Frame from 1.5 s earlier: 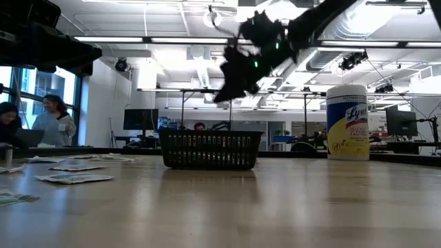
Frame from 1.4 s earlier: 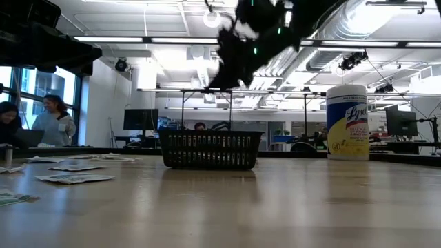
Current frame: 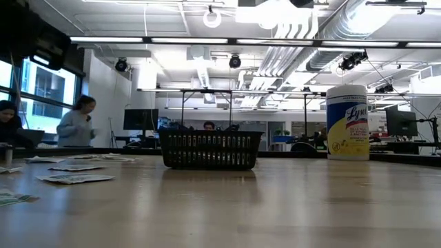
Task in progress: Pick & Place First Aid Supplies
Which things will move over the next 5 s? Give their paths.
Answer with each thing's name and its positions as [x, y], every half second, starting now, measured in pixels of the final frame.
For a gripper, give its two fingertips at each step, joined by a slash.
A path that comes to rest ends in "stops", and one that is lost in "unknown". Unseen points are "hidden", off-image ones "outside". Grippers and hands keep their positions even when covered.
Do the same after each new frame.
large printed gauze packet: [75, 178] [75, 178] [75, 178] [83, 178] [91, 178] [93, 176] [93, 115] [198, 85] hidden hidden hidden
robot's left gripper: [34, 27]/[10, 15] [32, 110]/[7, 110] [60, 138]/[33, 142] [92, 177]/[56, 192] [94, 202]/[81, 209] [95, 209]/[94, 209] [96, 106]/[96, 106] [209, 82]/[209, 82] [236, 114]/[236, 114] [234, 136]/[234, 136] [228, 122]/[230, 121]
robot's right gripper: outside outside outside outside outside outside outside outside [230, 8]/[230, 8] [216, 12]/[216, 12] [213, 28]/[216, 35]

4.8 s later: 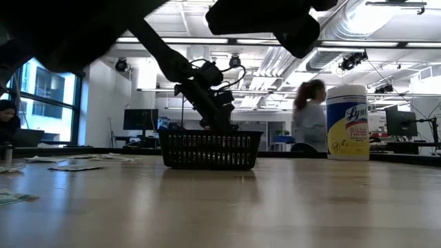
wide white bandage packet: [117, 158] [117, 158] [117, 158] [117, 158] [117, 158] [117, 158] [117, 158] [118, 156] [122, 149] [126, 142] [138, 109]
robot's left gripper: [230, 135]/[232, 136] [208, 102]/[208, 100] [162, 107]/[162, 105] [137, 109]/[136, 107] [137, 108]/[136, 106] [124, 124]/[124, 123] [127, 137]/[133, 134] [129, 150]/[137, 150] [134, 158]/[142, 160] [138, 161]/[138, 161] [161, 90]/[161, 90]
robot's right gripper: [209, 21]/[211, 26] [214, 35]/[217, 40] [213, 34]/[217, 38] [218, 7]/[218, 8] [279, 13]/[279, 13] [305, 33]/[305, 34] stops

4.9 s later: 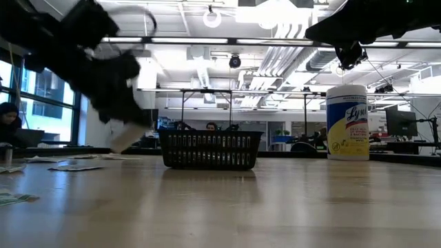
wide white bandage packet: [129, 136] [168, 93] hidden hidden hidden hidden hidden hidden hidden hidden hidden
thin wrapped bandage strip: [121, 158] [121, 158] [121, 158] [121, 158] [121, 158] [121, 158] [121, 158] [121, 158] [116, 158] [112, 158] [112, 159]
robot's left gripper: [153, 121]/[153, 121] [188, 59]/[188, 59] [234, 105]/[234, 105] [235, 131]/[240, 131] [218, 76]/[225, 65] [135, 87]/[141, 81] [99, 137]/[114, 136] [102, 154]/[118, 154] [89, 152]/[105, 154] [95, 150]/[111, 150] [90, 152]/[105, 153]

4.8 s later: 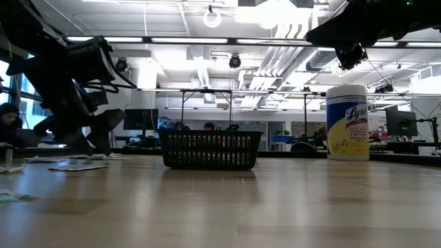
thin wrapped bandage strip: [111, 158] [114, 160] [115, 160] [115, 161] [111, 160] [139, 110] [169, 57] [195, 93] hidden hidden hidden
robot's left gripper: [93, 151]/[108, 151] [95, 155]/[107, 155] [99, 150]/[108, 150] [93, 157]/[104, 156] [98, 160]/[99, 160] [145, 106]/[145, 106] [186, 44]/[186, 44] [204, 93]/[204, 93] [210, 127]/[210, 127] [209, 99]/[217, 94] [120, 41]/[112, 32]
robot's right gripper: [306, 36]/[305, 37] [306, 36]/[305, 37] [306, 36]/[305, 37] [306, 36]/[305, 37] [306, 36]/[305, 37] [306, 36]/[305, 37] [306, 36]/[305, 37] [306, 36]/[305, 37] [305, 34]/[305, 35] [305, 23]/[305, 25] [304, 0]/[303, 2]

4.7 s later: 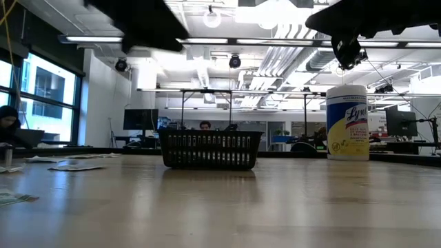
white printed sachet: [77, 167] [77, 167] [77, 167] [77, 167] [77, 167] [77, 167] [77, 167] [84, 168] [92, 158] [141, 140] [201, 121]
robot's left gripper: [182, 47]/[187, 38] [115, 71]/[109, 66] [102, 82]/[98, 81] [68, 106]/[48, 104] [63, 113]/[42, 111] [72, 135]/[51, 136] [83, 159]/[66, 165] [82, 180]/[78, 183] [87, 170]/[87, 170] [184, 79]/[184, 79] [222, 103]/[222, 103]
robot's right gripper: [305, 21]/[305, 22] outside outside outside outside outside outside outside outside outside/[296, 1] [300, 20]/[299, 22]

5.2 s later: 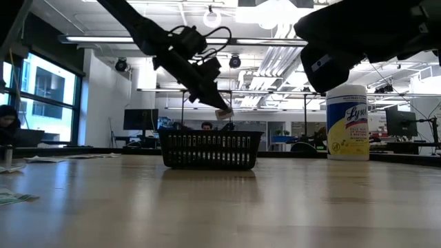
green and white packet: [10, 198] [10, 198] [10, 198] [10, 198] [10, 198] [9, 197] [8, 197] [7, 196] [45, 168] [172, 67] hidden
robot's left gripper: [227, 108]/[227, 108] [238, 123]/[238, 123] [232, 129]/[234, 129] [227, 84]/[229, 82] [166, 70]/[163, 65] [117, 74]/[111, 68] [119, 70]/[114, 65] [123, 70]/[119, 65] [126, 69]/[124, 65] stops
robot's right gripper: [301, 22]/[299, 24] [278, 48]/[277, 50] [269, 64]/[268, 65] [254, 54]/[254, 55] [164, 17]/[164, 21] outside/[12, 97] outside/[31, 173] [25, 213]/[52, 205] [68, 197]/[70, 196] [221, 57]/[221, 57] [229, 119]/[229, 119]

